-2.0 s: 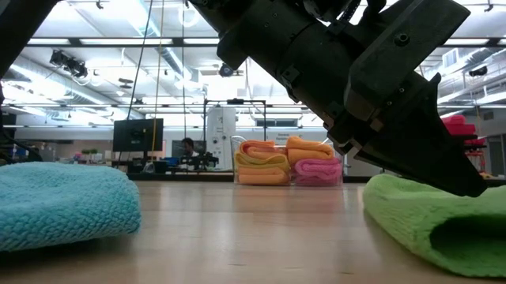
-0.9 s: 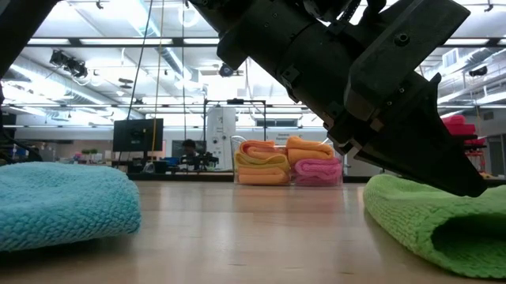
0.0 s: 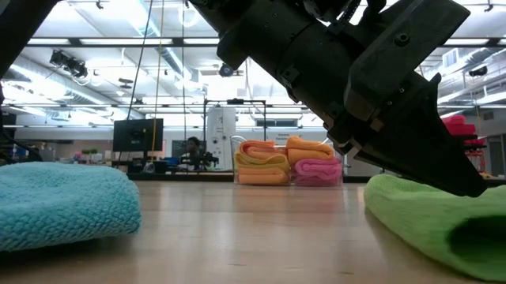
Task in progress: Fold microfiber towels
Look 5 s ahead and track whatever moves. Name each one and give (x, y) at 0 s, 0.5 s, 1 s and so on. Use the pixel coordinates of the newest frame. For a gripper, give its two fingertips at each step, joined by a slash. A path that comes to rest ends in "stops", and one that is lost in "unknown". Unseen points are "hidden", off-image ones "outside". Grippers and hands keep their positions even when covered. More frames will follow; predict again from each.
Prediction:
green microfiber towel: (449, 224) (451, 223) (452, 222) (452, 222) (448, 220) (431, 213) (416, 207) (420, 209) stops
robot's left gripper: (470, 189)/(482, 189) (471, 188)/(483, 189) (474, 186)/(486, 187) (450, 165)/(463, 166) (383, 192)/(387, 193) (340, 190)/(341, 191) (341, 149)/(342, 150) (325, 147)/(335, 154) (342, 154)/(352, 161) (322, 156)/(327, 164) (313, 156)/(316, 162)
robot's right gripper: outside outside outside outside outside outside/(502, 122) outside/(502, 127) outside/(502, 124) (504, 131)/(477, 131) (446, 141)/(434, 140) (446, 95)/(437, 102)

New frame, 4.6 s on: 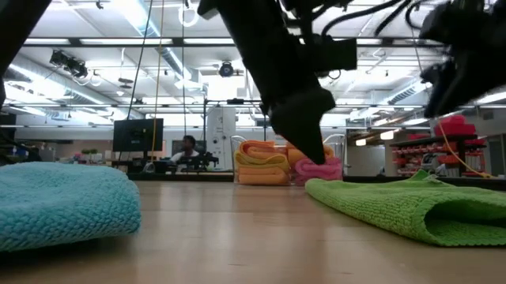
robot's left gripper: (319, 153)/(324, 161) (300, 172)/(302, 179) (300, 130)/(302, 132) (310, 117)/(313, 117) (307, 123)/(309, 124) (308, 122)/(311, 122) (309, 134)/(312, 134) (300, 175)/(312, 172) (310, 181)/(321, 175) stops
robot's right gripper: (439, 120)/(427, 122) (448, 109)/(440, 116) (440, 148)/(436, 154) (435, 178)/(436, 182) (430, 190)/(431, 194) (427, 193)/(427, 193) (426, 176)/(426, 176) (432, 174)/(432, 175) (434, 179)/(432, 180) (436, 199)/(435, 197) (436, 199)/(435, 198)

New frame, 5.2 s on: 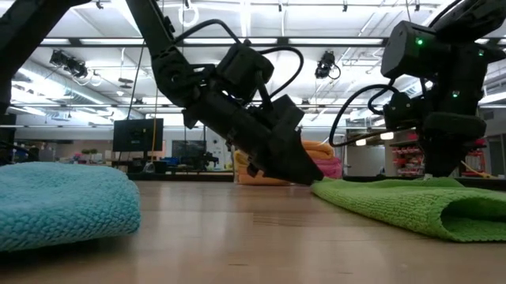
green microfiber towel: (426, 207) (425, 207) (425, 207) (424, 206) (422, 206) (420, 205) (414, 198) (407, 189) (406, 188) (412, 191) (420, 195)
robot's left gripper: (313, 181)/(322, 176) (312, 180)/(322, 175) (298, 184)/(312, 182) (297, 181)/(311, 180) (309, 175)/(322, 173) (313, 188)/(322, 188) (320, 177)/(321, 177) (329, 147)/(329, 147) (332, 148)/(332, 148) (339, 157)/(339, 157) (344, 177)/(344, 177)
robot's right gripper: (434, 198)/(434, 198) (432, 198)/(431, 197) (432, 197)/(431, 197) (431, 197)/(431, 197) (431, 197)/(431, 197) (430, 197)/(430, 197) (436, 185)/(435, 185) (440, 156)/(439, 157) (457, 161)/(455, 161) (482, 172)/(480, 172) outside

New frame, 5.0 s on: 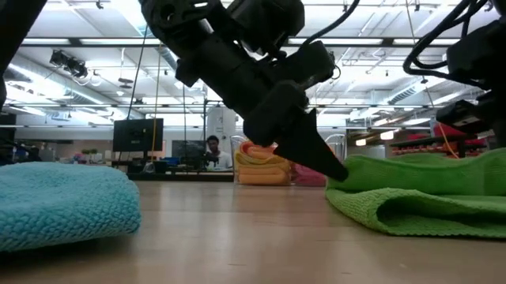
green microfiber towel: (421, 196) (421, 199) (421, 202) (421, 202) (421, 202) (422, 203) (422, 204) (422, 204) (423, 206) stops
robot's left gripper: (344, 176)/(345, 177) (339, 180)/(342, 184) (336, 161)/(339, 164) (335, 162)/(338, 164) (337, 132)/(340, 130) (352, 167)/(359, 170) (357, 176)/(360, 183) (355, 178)/(359, 185) (354, 178)/(358, 185) (351, 182)/(355, 188) (350, 183)/(353, 190)
robot's right gripper: outside outside outside outside/(469, 156) (498, 156)/(460, 161) (494, 160)/(461, 161) (464, 122)/(429, 132) (470, 129)/(437, 139) (489, 208)/(463, 207) (486, 165)/(450, 164) outside/(482, 208)

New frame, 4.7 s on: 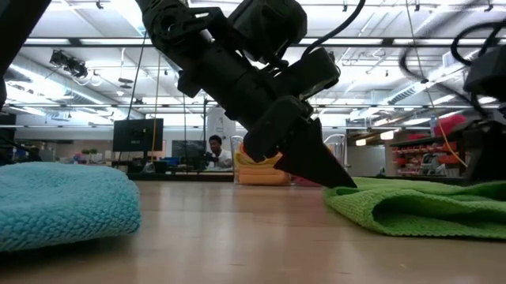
robot's left gripper: (351, 183)/(354, 189) (350, 184)/(353, 190) (349, 184)/(352, 191) (349, 184)/(352, 191) (349, 183)/(353, 188) (342, 161)/(345, 163) (350, 139)/(363, 133) (346, 195)/(361, 187) (351, 198)/(361, 187) (359, 186)/(352, 156) (359, 192)/(359, 158)
robot's right gripper: outside/(466, 198) outside/(481, 168) outside outside/(504, 166) outside outside outside/(493, 140) outside/(481, 144) stops

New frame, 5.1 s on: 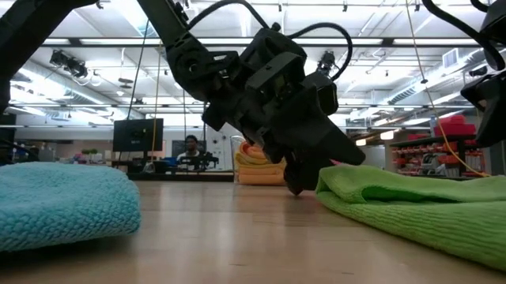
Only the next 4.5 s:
green microfiber towel: (428, 211) (427, 212) (427, 213) (427, 214) (427, 214) (427, 213) (426, 212) (426, 211) (425, 210) (395, 211)
robot's left gripper: (361, 193)/(360, 161) (353, 187)/(354, 159) (335, 190)/(338, 167) (332, 197)/(337, 173) (333, 198)/(338, 176) (332, 198)/(336, 180) (334, 195)/(335, 185) (331, 195)/(331, 192) (331, 194)/(331, 193) (295, 188)/(294, 187)
robot's right gripper: outside/(482, 144) outside/(478, 131) outside/(480, 159) outside/(467, 152) outside/(466, 152) outside/(478, 132) outside/(457, 136) outside/(456, 137) outside/(449, 147) (502, 139)/(432, 138)

